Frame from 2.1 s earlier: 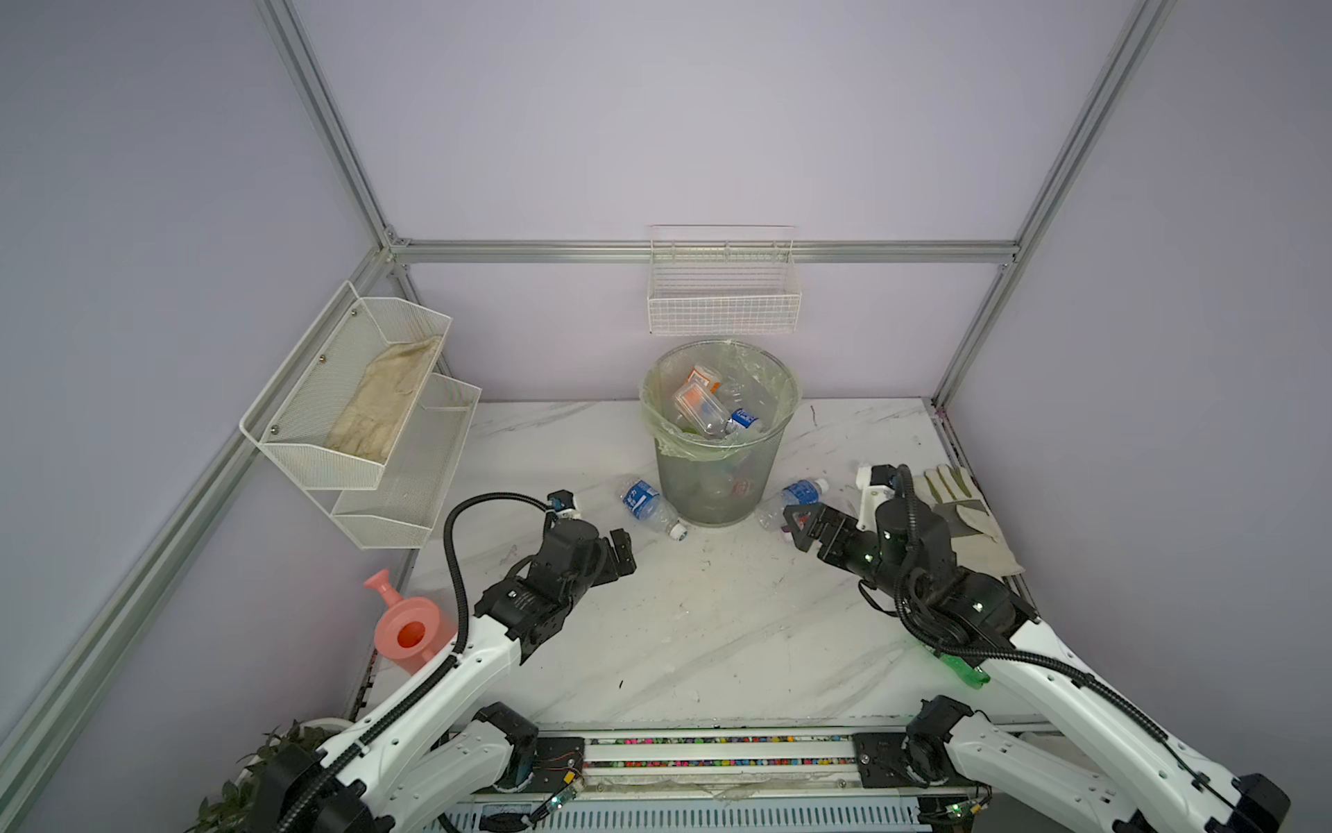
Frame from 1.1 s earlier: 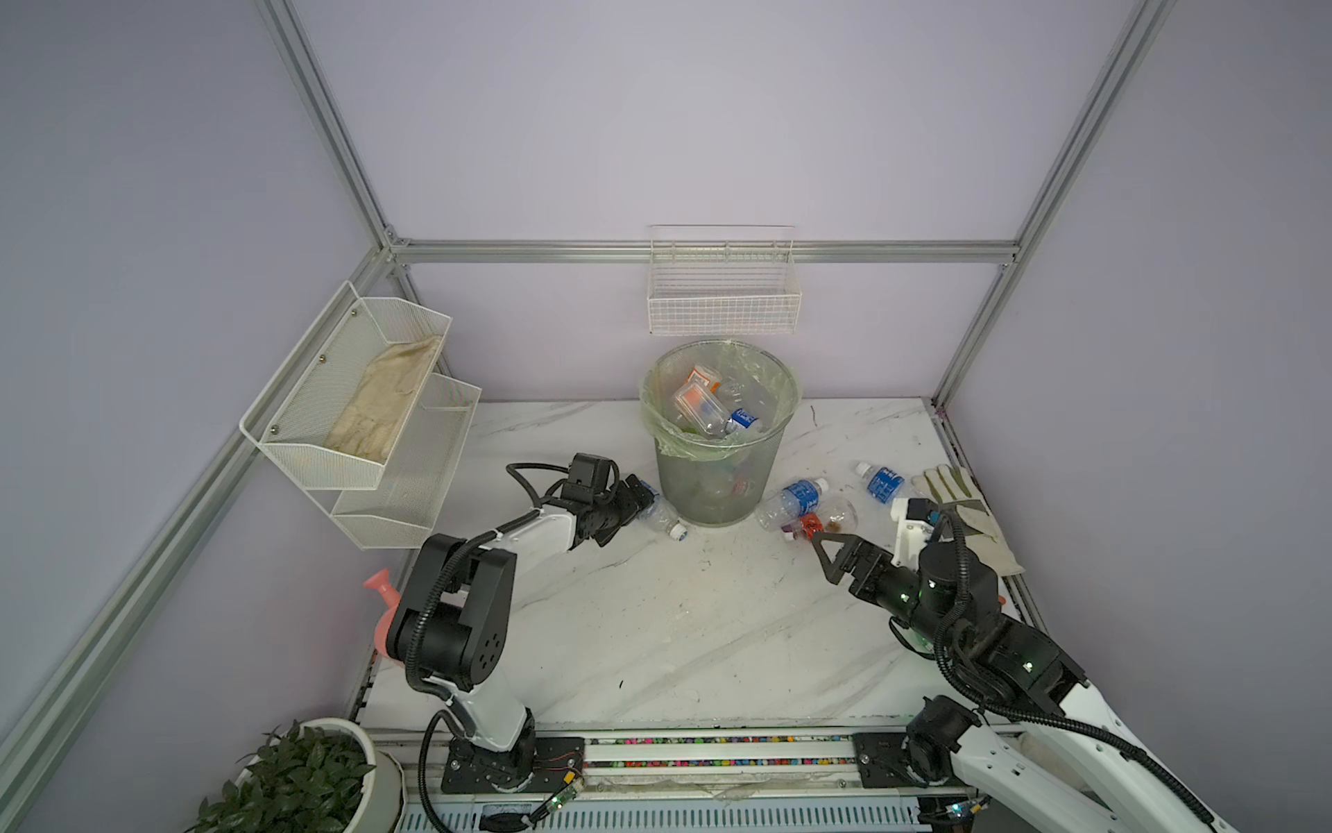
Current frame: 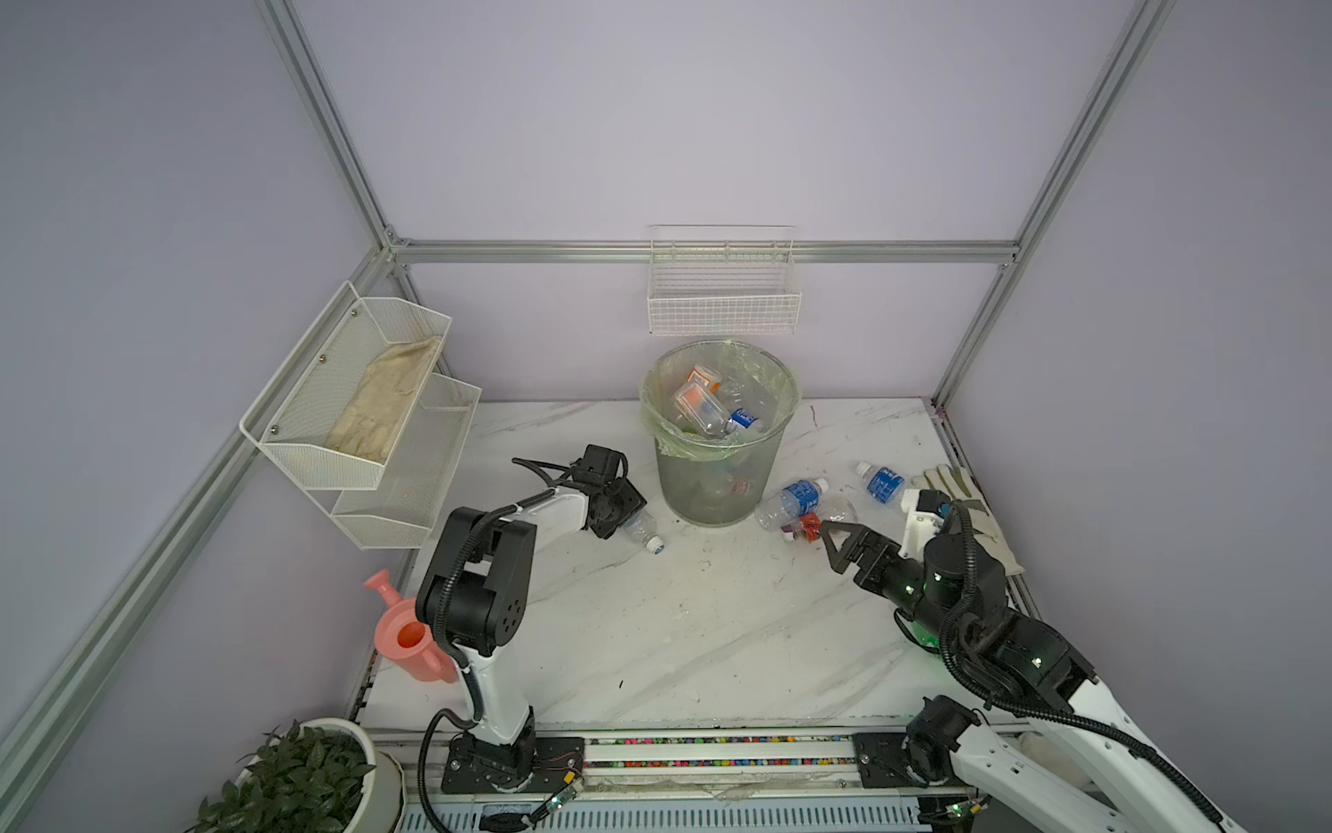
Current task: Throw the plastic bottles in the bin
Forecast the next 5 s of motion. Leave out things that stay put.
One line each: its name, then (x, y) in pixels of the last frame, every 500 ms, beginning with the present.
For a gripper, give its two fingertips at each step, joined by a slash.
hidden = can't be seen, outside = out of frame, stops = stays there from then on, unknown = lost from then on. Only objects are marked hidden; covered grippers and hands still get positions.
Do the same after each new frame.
clear bottle with blue label: (635, 521) (616, 489) (524, 406) (569, 376) (616, 349) (716, 369) (753, 386) (749, 398) stops
robot's left gripper: (617, 521)/(639, 500) (597, 481)/(614, 465) (515, 399)/(539, 392) (516, 346)/(542, 352) (607, 325)/(633, 334) (723, 331)/(751, 342) (717, 318)/(780, 346) (650, 275)/(732, 314) (668, 410)/(732, 449) (796, 558)/(846, 597) (860, 583)/(917, 597)
robot's right gripper: (821, 525)/(860, 543) (828, 521)/(866, 540) (832, 524)/(866, 544) (832, 533)/(864, 553) (832, 538)/(862, 558) (841, 545)/(871, 565) (846, 547)/(876, 568) (870, 541)/(903, 571) (910, 544)/(953, 598) (1033, 463)/(1056, 530) (993, 504)/(1024, 567)

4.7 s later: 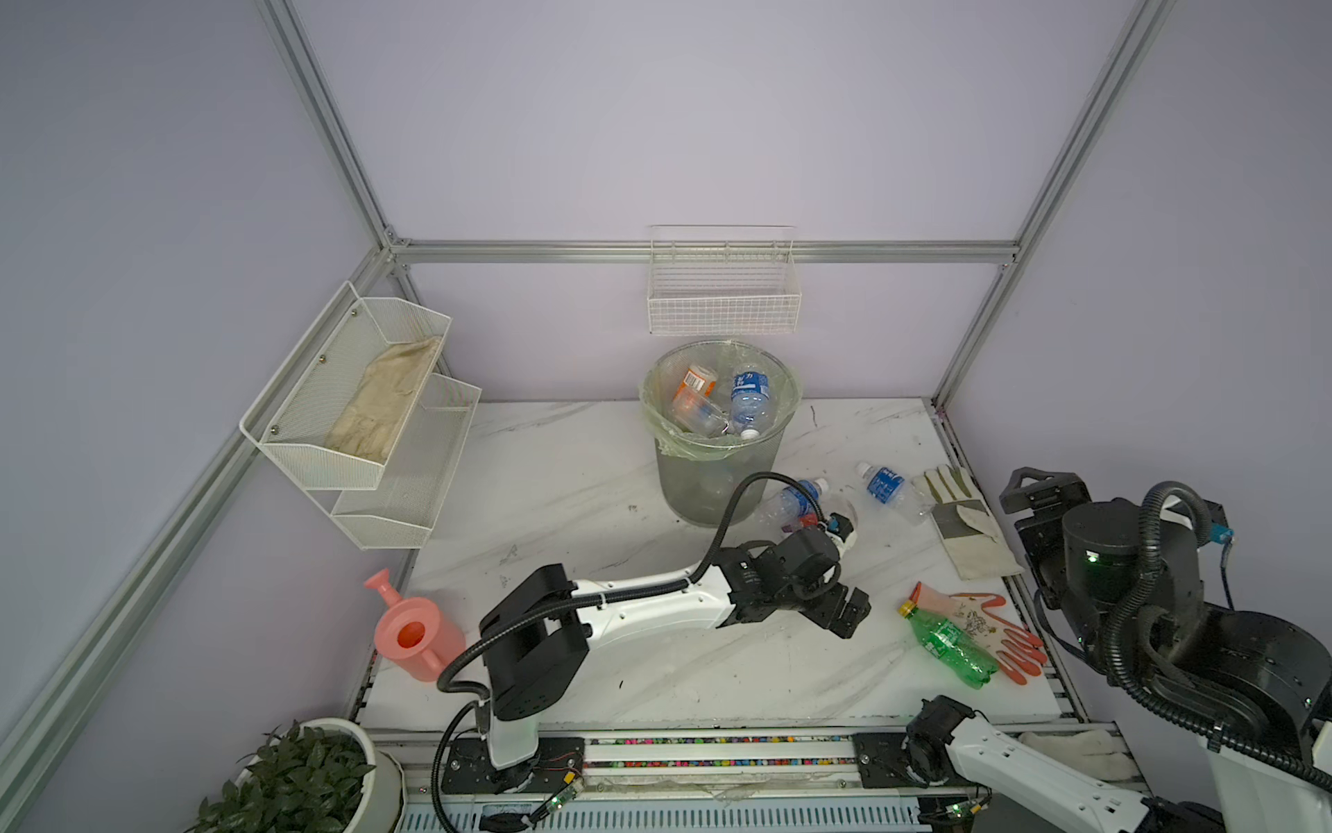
robot's left gripper: (816, 577)/(868, 608) (871, 594)/(929, 605) (890, 614)/(950, 617) (877, 609)/(935, 606) (874, 601)/(930, 592) (815, 567)/(869, 552) (755, 548)/(810, 529) (718, 557)/(772, 538) (709, 559)/(763, 540) stops
robot's right gripper: (1015, 470)/(1044, 536) (979, 518)/(1011, 579) (986, 527)/(1013, 588) (973, 548)/(999, 608) (963, 555)/(992, 615) (914, 547)/(962, 598) (922, 520)/(964, 568) (965, 574)/(1000, 629) (951, 579)/(983, 633) (929, 577)/(960, 625) (866, 561)/(897, 606)

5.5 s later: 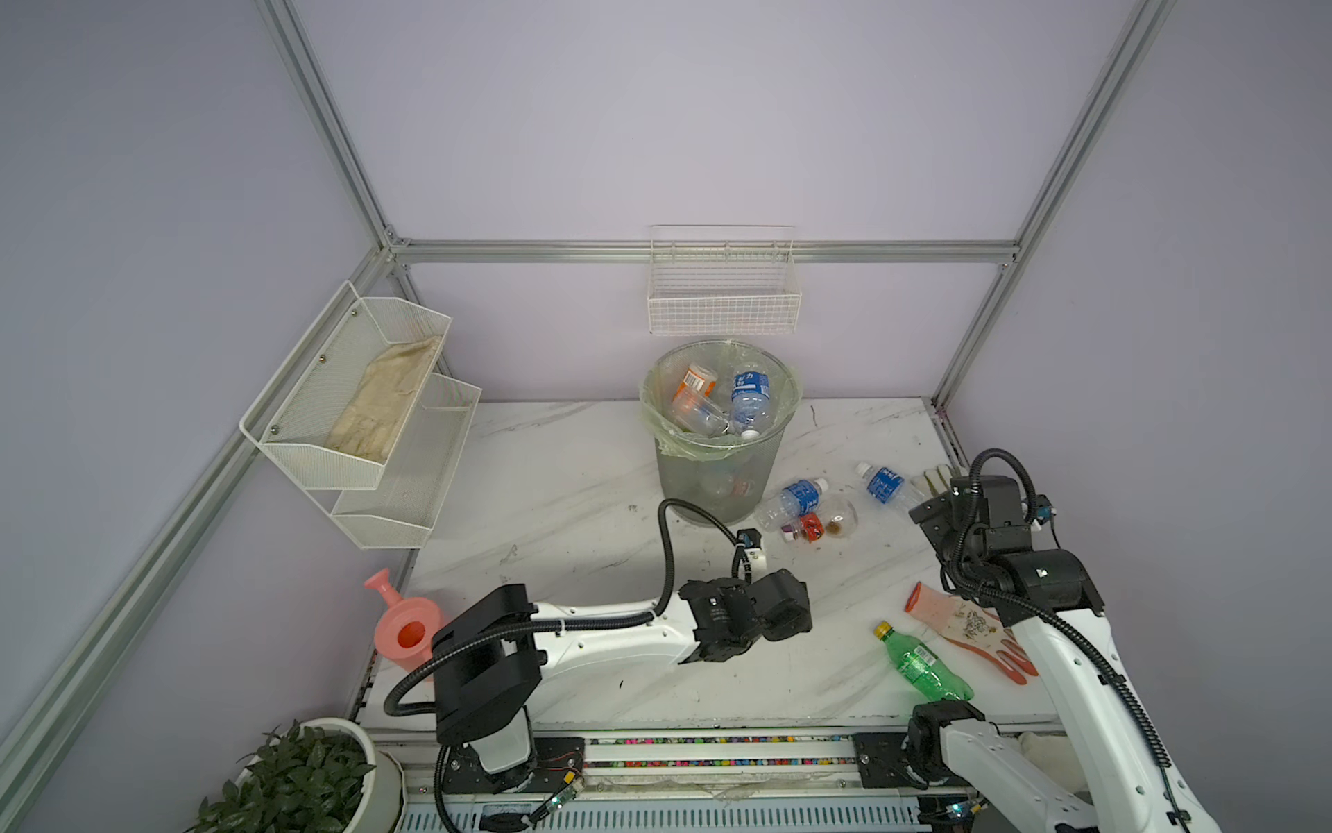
green plastic bottle: (924, 664) (924, 664) (945, 659) (957, 660) (955, 663) (958, 663) (959, 662) (950, 663) (918, 655) (874, 603) (795, 492)
robot's left gripper: (744, 596)/(802, 594) (848, 618)/(909, 626) (870, 643)/(931, 648) (884, 637)/(946, 640) (894, 638)/(955, 643) (905, 641)/(966, 646) (911, 641)/(971, 644) (918, 634)/(964, 632) (909, 626)/(940, 625) (850, 580)/(880, 578) (758, 436)/(791, 433)
robot's right gripper: (928, 507)/(961, 560) (1000, 484)/(1038, 547) (995, 491)/(1034, 554) (982, 503)/(1024, 564) (989, 478)/(1032, 536) (985, 484)/(1025, 541) (983, 494)/(1023, 552) (980, 493)/(1018, 551) (983, 493)/(1019, 551) (989, 490)/(1026, 549) (981, 502)/(1019, 557)

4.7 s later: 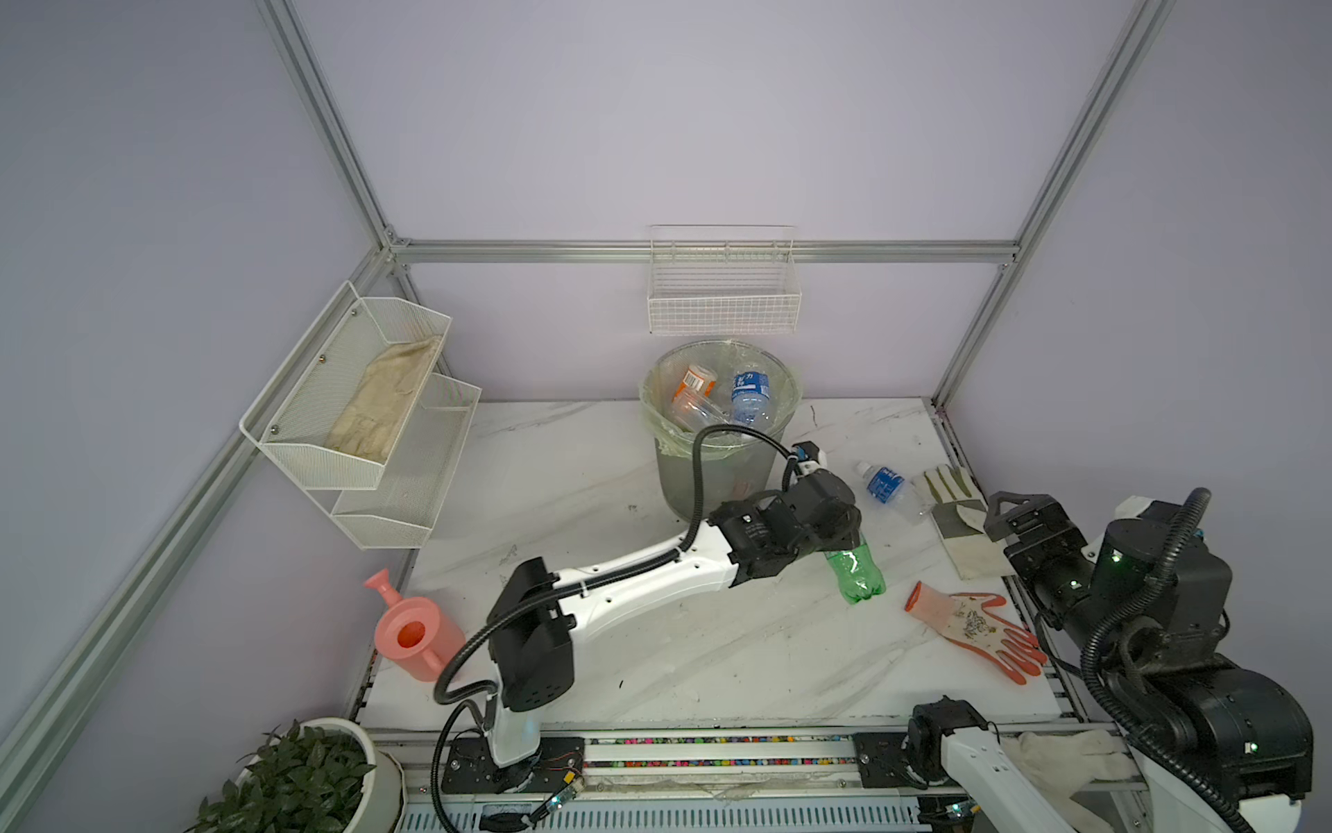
green plastic bottle: (849, 556) (748, 437) (730, 389) (724, 367) (713, 385) (717, 394) stops
robot's left gripper: (826, 517)/(858, 515) (711, 383)/(748, 385) (633, 302)/(677, 309) (690, 305)/(751, 321) (575, 238)/(670, 243) (592, 366)/(669, 377) (545, 479)/(614, 483) (523, 530)/(590, 537) (484, 566)/(551, 571) (469, 589)/(531, 587) (478, 586)/(542, 583)
robot's right gripper: (993, 494)/(1030, 552) (960, 512)/(995, 562) (951, 510)/(985, 556) (948, 508)/(981, 553) (950, 506)/(982, 549) (932, 503)/(970, 546) (889, 516)/(930, 558) (861, 518)/(895, 561) (822, 517)/(854, 558) (816, 510)/(844, 551) (815, 506)/(837, 538)

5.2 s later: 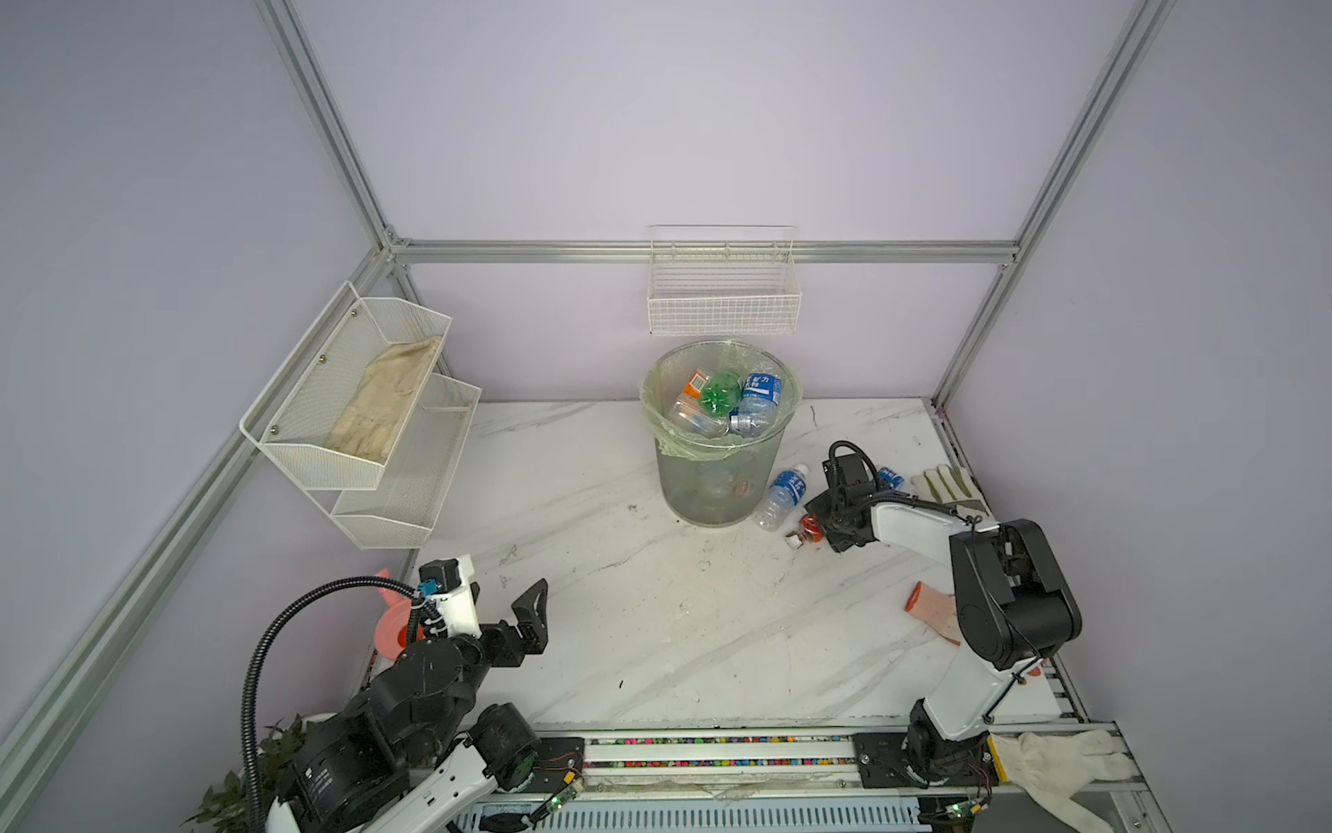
clear bottle with red label: (822, 523) (850, 509) (885, 428) (866, 351) (770, 338) (696, 358) (683, 396) stops
robot's left gripper: (482, 584)/(547, 582) (484, 584)/(548, 582) (485, 584)/(549, 582) (492, 582)/(557, 581) (493, 581)/(558, 581) (492, 582)/(557, 581) (488, 583)/(553, 581) (576, 572)/(636, 591) (607, 564)/(665, 594) (575, 572)/(633, 598) (574, 573)/(631, 598)
robot's right gripper: (817, 509)/(834, 534) (837, 507)/(855, 533) (879, 407)/(895, 428) (854, 333)/(869, 341) (738, 318)/(764, 321) (651, 356)/(697, 360) (671, 327)/(729, 334) (841, 336)/(894, 364) (901, 442)/(945, 471) (886, 470)/(927, 499) (858, 462)/(900, 487)

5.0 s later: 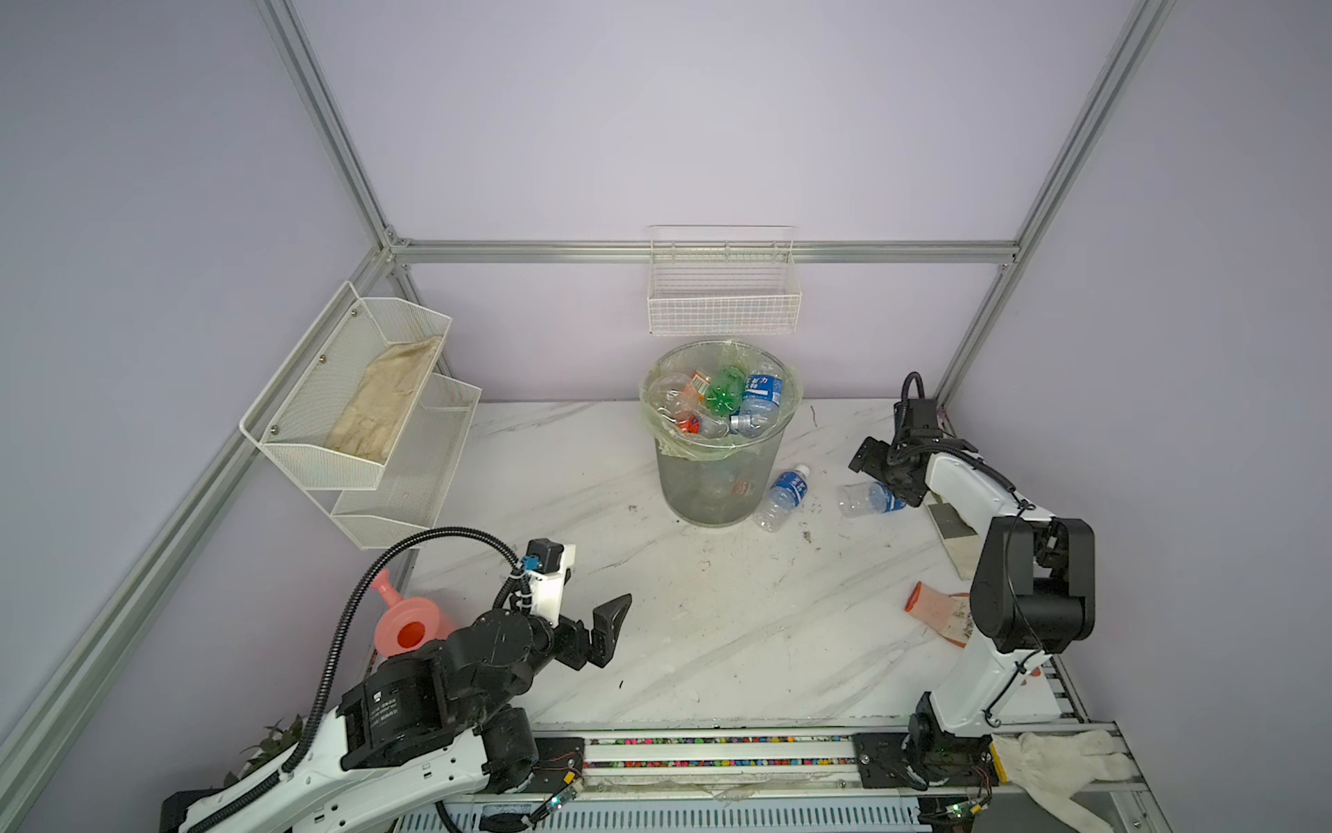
third clear bottle with blue label: (876, 498) hidden hidden hidden (886, 535) (884, 529) (881, 523) (882, 516) (882, 501) (852, 447) (814, 383)
robot's right gripper: (858, 462)/(900, 487) (849, 489)/(889, 515) (866, 406)/(907, 434) (884, 457)/(923, 482) (884, 445)/(926, 473) (882, 476)/(923, 508) (882, 479)/(922, 515) (864, 497)/(898, 536) (864, 484)/(886, 527) (869, 484)/(878, 510) (800, 386)/(809, 393)

